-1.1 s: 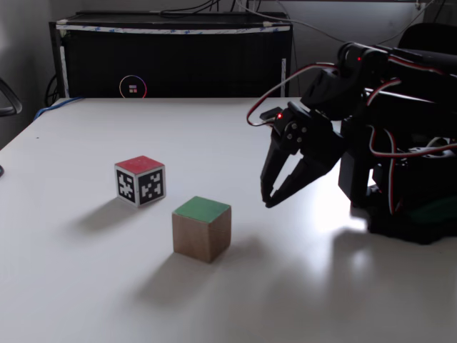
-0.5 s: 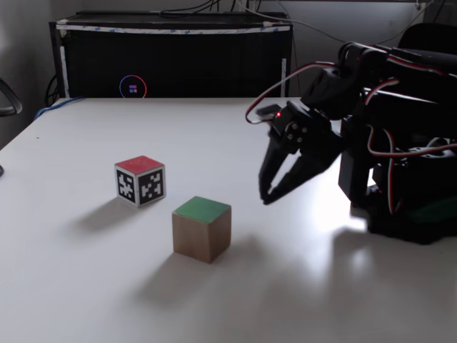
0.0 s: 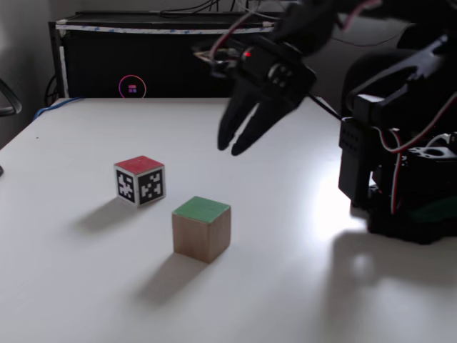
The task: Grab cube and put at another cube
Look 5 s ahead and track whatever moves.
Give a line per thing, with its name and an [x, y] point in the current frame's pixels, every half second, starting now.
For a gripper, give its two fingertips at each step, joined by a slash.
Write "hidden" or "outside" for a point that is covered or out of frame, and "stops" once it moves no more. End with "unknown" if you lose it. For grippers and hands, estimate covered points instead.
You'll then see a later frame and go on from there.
wooden cube with green top: [202, 229] [202, 229] [202, 229] [201, 230] [198, 230] [190, 210] [171, 165] [156, 125] [150, 128] [141, 134] [142, 137]
gripper: [232, 156]/[222, 153] [224, 169]/[191, 177] [226, 194]/[197, 215] [218, 214]/[191, 239] [211, 219]/[185, 243] [210, 225]/[192, 243] [188, 173]/[160, 179] [173, 127]/[141, 125] [164, 133]/[133, 133] [158, 141]/[127, 141] [160, 145]/[129, 146]

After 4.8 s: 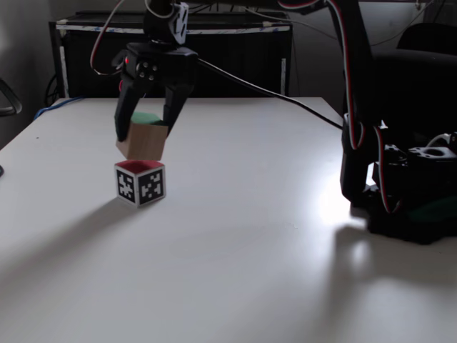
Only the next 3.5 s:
wooden cube with green top: [142, 136] [143, 139] [141, 147] stops
gripper: [159, 142]/[128, 142] [160, 144]/[128, 146] [161, 143]/[120, 144] [171, 127]/[126, 126] [193, 133]/[147, 113] [221, 182]/[181, 153] [241, 197]/[214, 176] [267, 203]/[267, 203]

